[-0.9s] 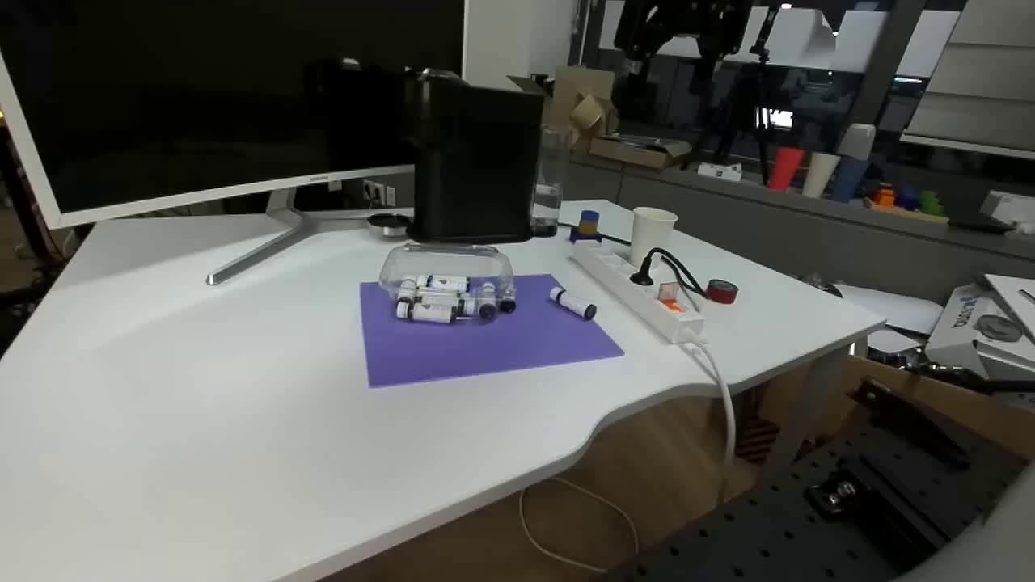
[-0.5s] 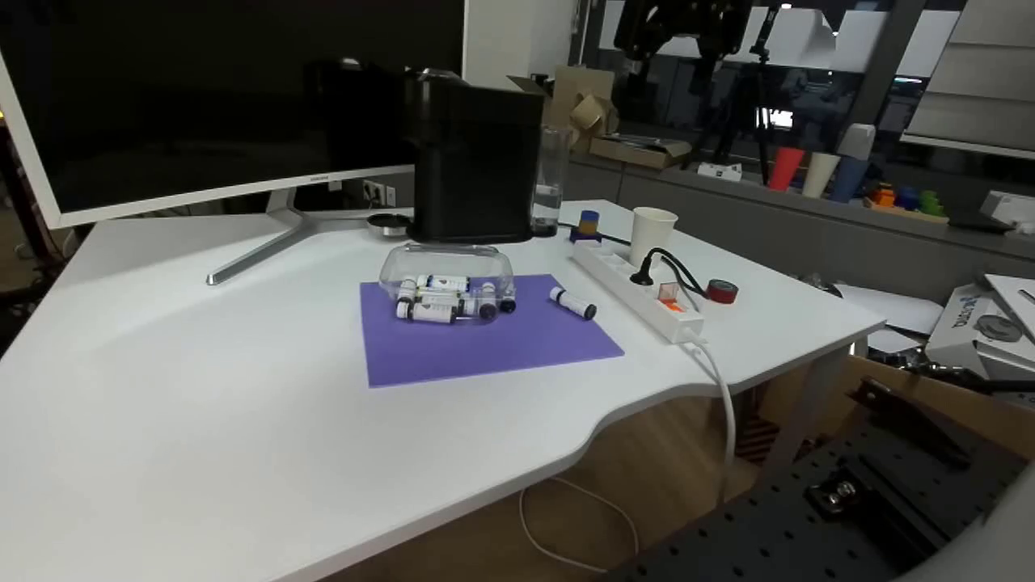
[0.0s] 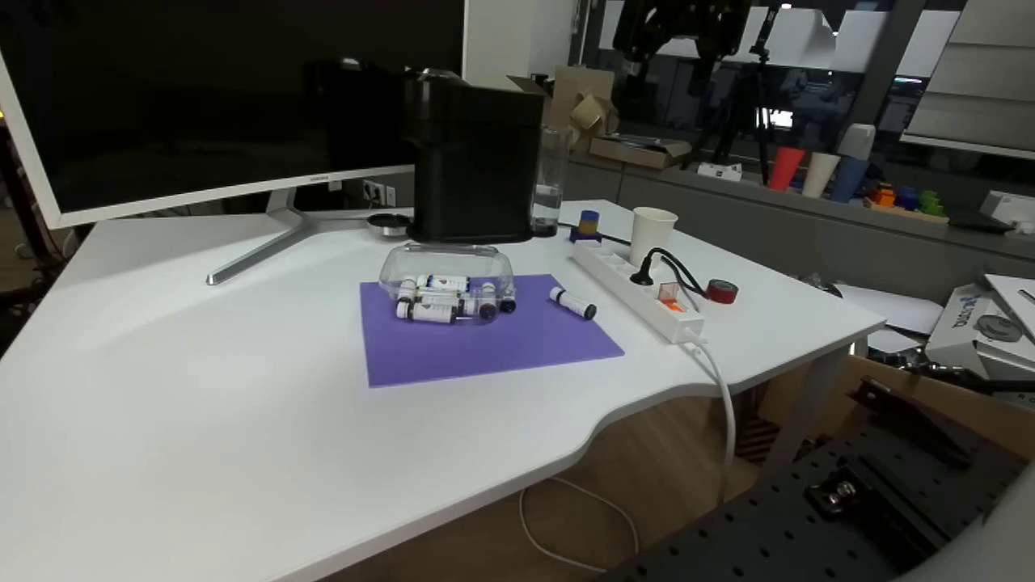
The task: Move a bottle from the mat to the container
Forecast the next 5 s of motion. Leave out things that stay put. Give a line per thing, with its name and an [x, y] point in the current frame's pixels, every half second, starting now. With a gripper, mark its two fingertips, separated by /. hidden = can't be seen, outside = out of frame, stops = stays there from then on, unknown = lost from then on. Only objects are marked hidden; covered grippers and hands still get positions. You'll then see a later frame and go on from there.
small white bottle with dark cap: [572, 302] [572, 302] [572, 302] [572, 302] [572, 302] [572, 301] [554, 273] [501, 232] [471, 267] [456, 287] [458, 288]
black robot gripper: [634, 87]/[695, 97] [617, 165]/[668, 162] [600, 243]/[640, 228] [580, 271]/[618, 256] [560, 299]/[595, 285] [562, 307]/[579, 299] [541, 278]/[558, 270] [491, 236]/[507, 228] [460, 261]/[478, 253] [451, 253]/[473, 246] [464, 220]/[488, 213]

